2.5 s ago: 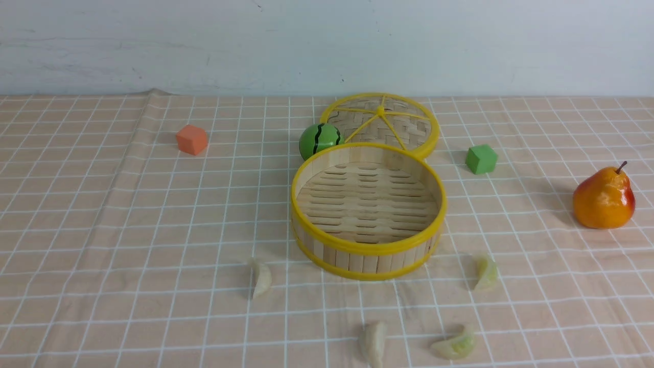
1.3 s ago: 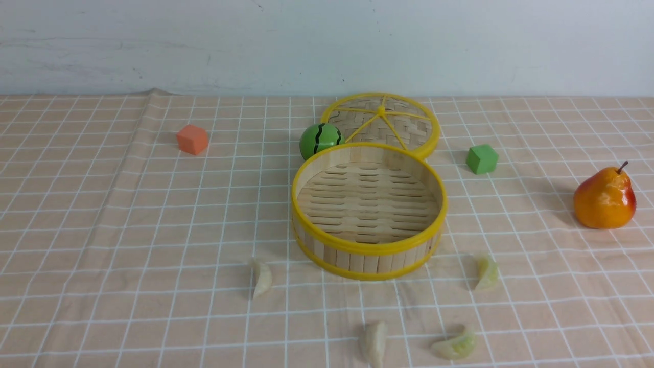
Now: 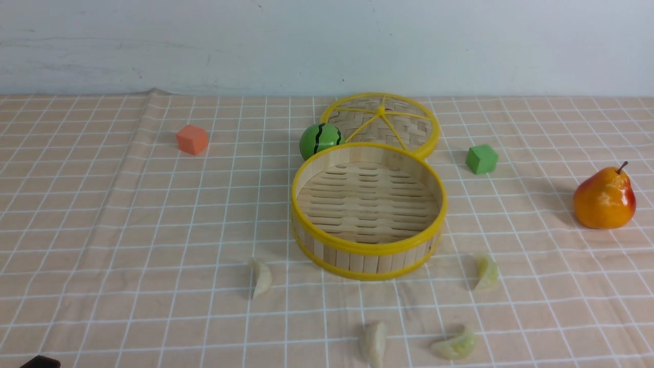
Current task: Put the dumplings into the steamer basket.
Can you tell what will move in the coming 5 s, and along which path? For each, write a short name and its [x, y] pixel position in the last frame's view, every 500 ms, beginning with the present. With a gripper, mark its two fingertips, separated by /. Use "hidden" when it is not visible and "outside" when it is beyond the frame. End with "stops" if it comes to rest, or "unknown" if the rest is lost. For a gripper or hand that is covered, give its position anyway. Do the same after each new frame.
white dumpling: [262, 278] [262, 278] [262, 278] [262, 278] [261, 279] [276, 254] [348, 176] [381, 195] [385, 199] [385, 199] hidden
robot's left gripper: outside/[53, 367] [7, 314]/[12, 311] [83, 299]/[83, 299] [208, 261]/[249, 271] [246, 278]/[287, 283] [252, 269]/[268, 271] [369, 153]/[384, 155] [381, 193]/[396, 195] [367, 156]/[402, 160] [321, 158]/[362, 168] [360, 310]/[401, 329]
robot's right gripper: outside outside [607, 306]/[607, 306] outside outside outside outside outside outside outside outside

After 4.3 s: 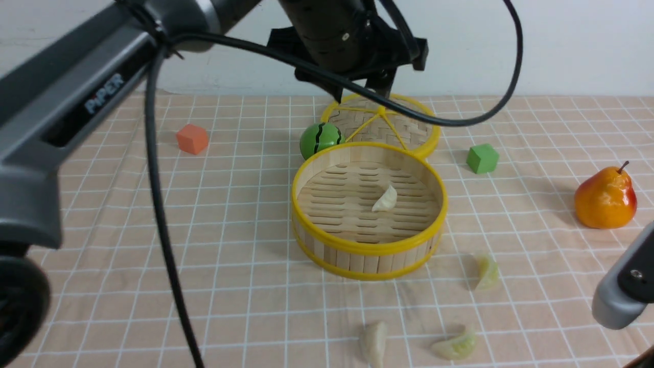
white dumpling: [375, 342] [375, 342] [375, 345] [385, 278] [363, 233] [338, 201] stops
pale green dumpling: [455, 344] [455, 344] [455, 344] [455, 344] [455, 344] [455, 344] [455, 344] [455, 344] [455, 344] [438, 309] [391, 244]
robot's left gripper: [343, 95]/[385, 100] [341, 290]/[380, 311] [358, 331]/[395, 347] [375, 306]/[395, 314] [335, 189]/[353, 193] [324, 199]/[351, 204] [310, 80]/[330, 83] outside [155, 162]/[155, 162] [119, 175]/[119, 175] [78, 236]/[78, 236]
robot's right gripper: outside outside outside outside outside outside [566, 351]/[583, 345] [477, 334]/[502, 299] [460, 367]/[450, 324] [445, 340]/[444, 321] [351, 198]/[364, 189]

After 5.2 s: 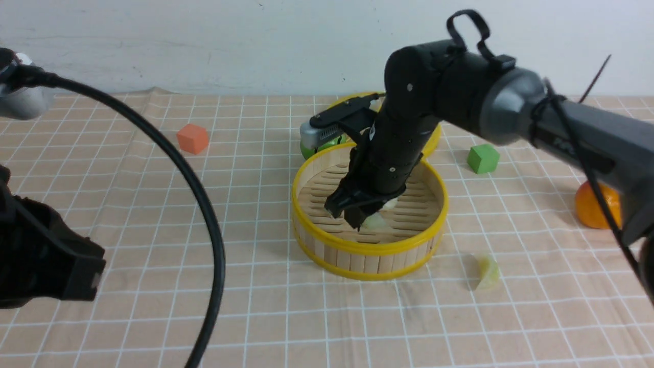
pale green dumpling: [370, 217] [363, 232] stops
pale green dumpling: [486, 273] [486, 273] [486, 273] [486, 273] [447, 220] [408, 167] [403, 186] [399, 205] [391, 221] stops
robot's left gripper: [91, 260]/[91, 260] [90, 256]/[90, 256] [91, 253]/[91, 253] [94, 255]/[95, 256] [94, 254]/[95, 255] [96, 250]/[98, 250] [92, 255]/[95, 256] [96, 248]/[100, 249] [81, 244]/[85, 245] [18, 351]/[22, 351] [6, 350]/[11, 350]
robot's right gripper: [350, 222]/[363, 214] [348, 240]/[378, 222] [415, 189]/[456, 169] [482, 266]/[525, 264] [486, 273]/[502, 272] [399, 163]/[415, 159] [409, 195]/[424, 190] [389, 217]/[406, 211] [380, 196]/[402, 187] [475, 86]/[478, 85] [594, 116]/[598, 114]

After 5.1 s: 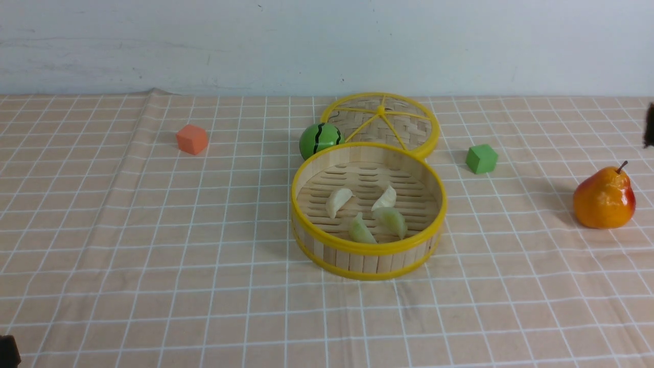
robot's left gripper: [6, 350]/[11, 350] [5, 350]/[11, 351] [5, 351]/[11, 351] [5, 351]/[12, 351] [4, 351]/[12, 352] [3, 351]/[13, 352] [6, 352]/[17, 353] outside outside outside outside
robot's right gripper: [645, 120]/[649, 118] outside outside outside outside outside outside outside stops

